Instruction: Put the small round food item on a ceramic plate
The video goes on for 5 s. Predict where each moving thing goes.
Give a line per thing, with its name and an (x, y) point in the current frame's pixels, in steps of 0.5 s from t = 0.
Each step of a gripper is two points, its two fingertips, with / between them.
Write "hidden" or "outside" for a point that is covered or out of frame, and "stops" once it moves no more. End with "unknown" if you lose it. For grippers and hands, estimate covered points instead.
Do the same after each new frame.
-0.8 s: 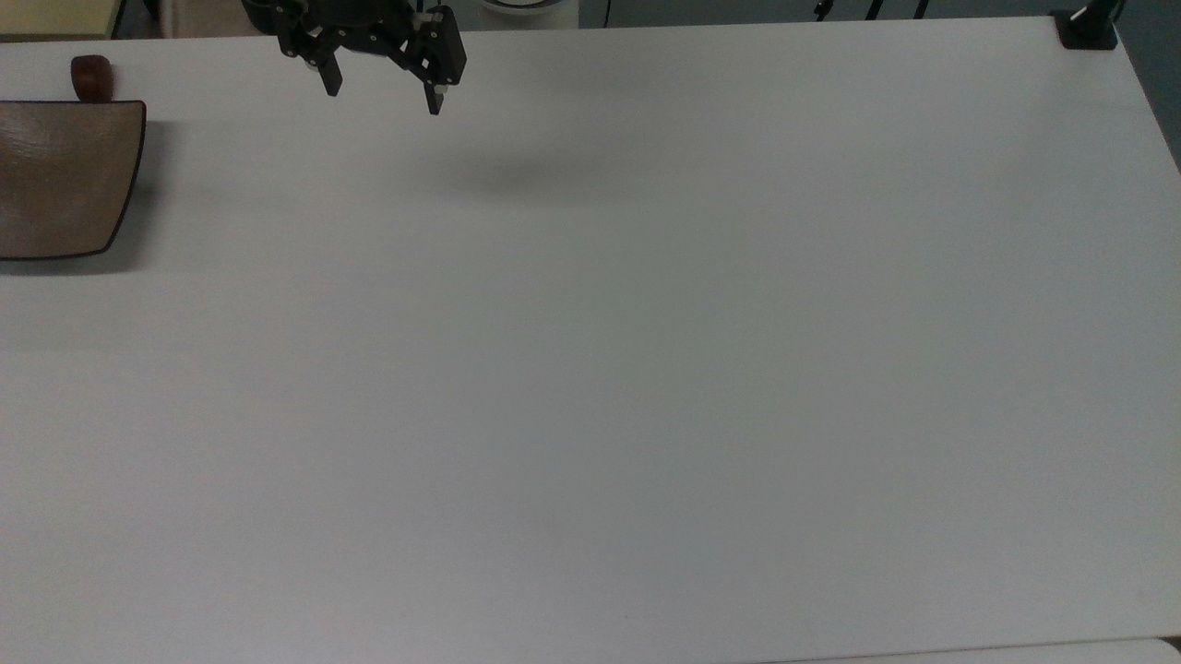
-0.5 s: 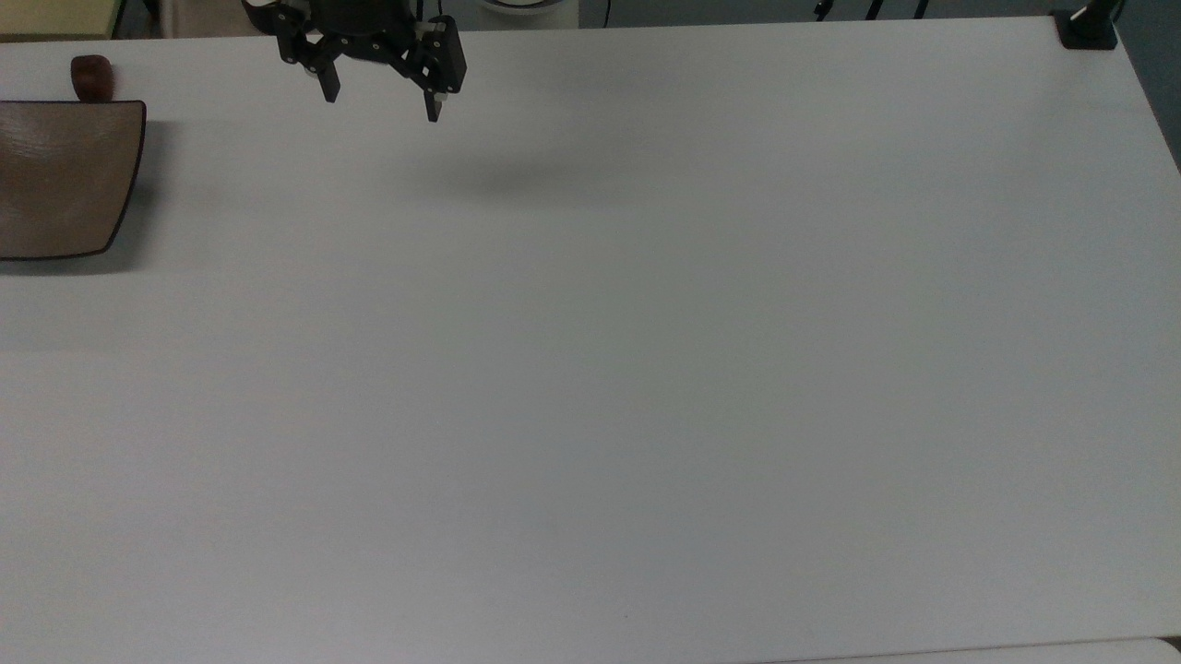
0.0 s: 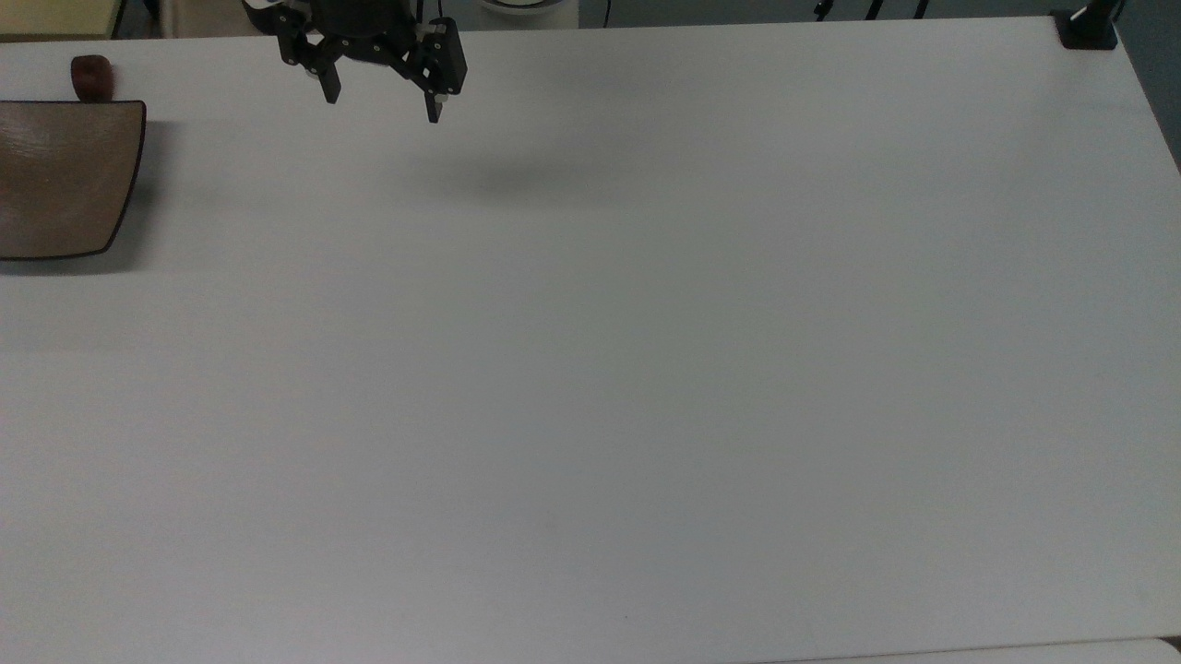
gripper: (339, 100)/(430, 116) (341, 101)/(432, 118) (330, 101)/(421, 117) (273, 94)/(363, 106) (181, 60)/(269, 73) (127, 53)/(213, 62) (84, 32)/(168, 37) (68, 24)/(149, 26) (60, 44)/(140, 43) (54, 54)/(132, 53) (51, 67)/(129, 67)

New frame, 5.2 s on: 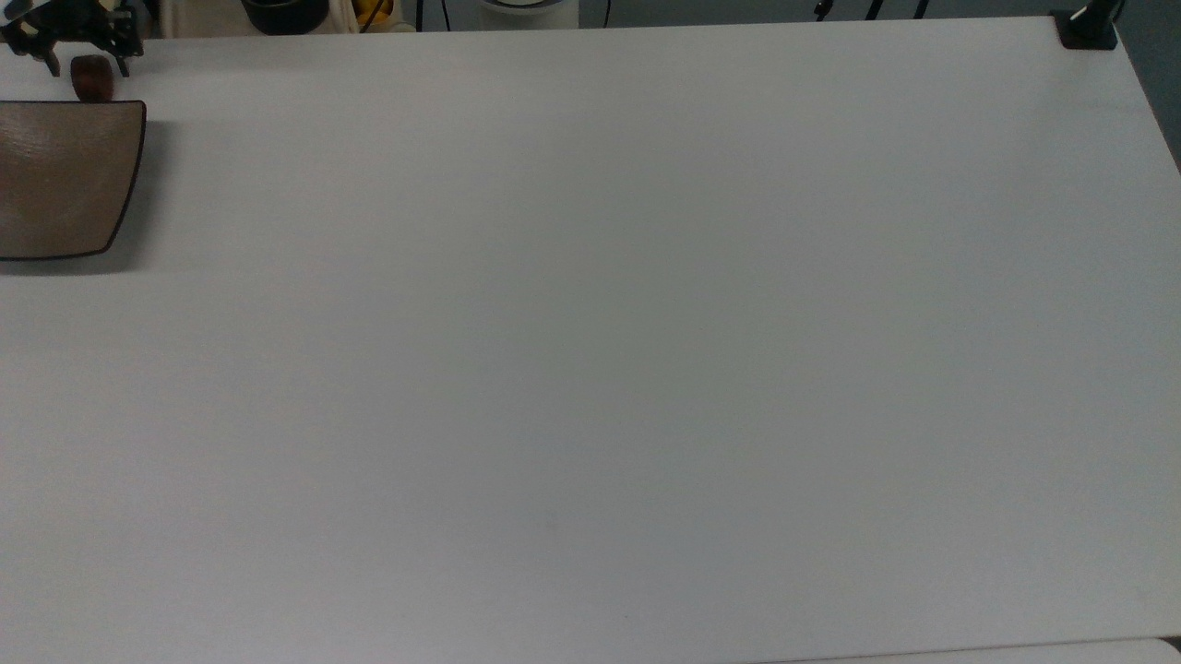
small round reddish-brown food item: (92, 79) (89, 81) (60, 77) (43, 93) (39, 161) (21, 160) (57, 192) stops
gripper: (57, 70)/(125, 70) (82, 75)/(100, 74) (61, 66)/(71, 67) (48, 94)/(57, 95) (52, 160)/(59, 162) (27, 160)/(79, 175) (14, 152)/(88, 173) (15, 159)/(92, 180) (40, 135)/(121, 152) (163, 58)/(251, 73) (285, 36)/(381, 47)

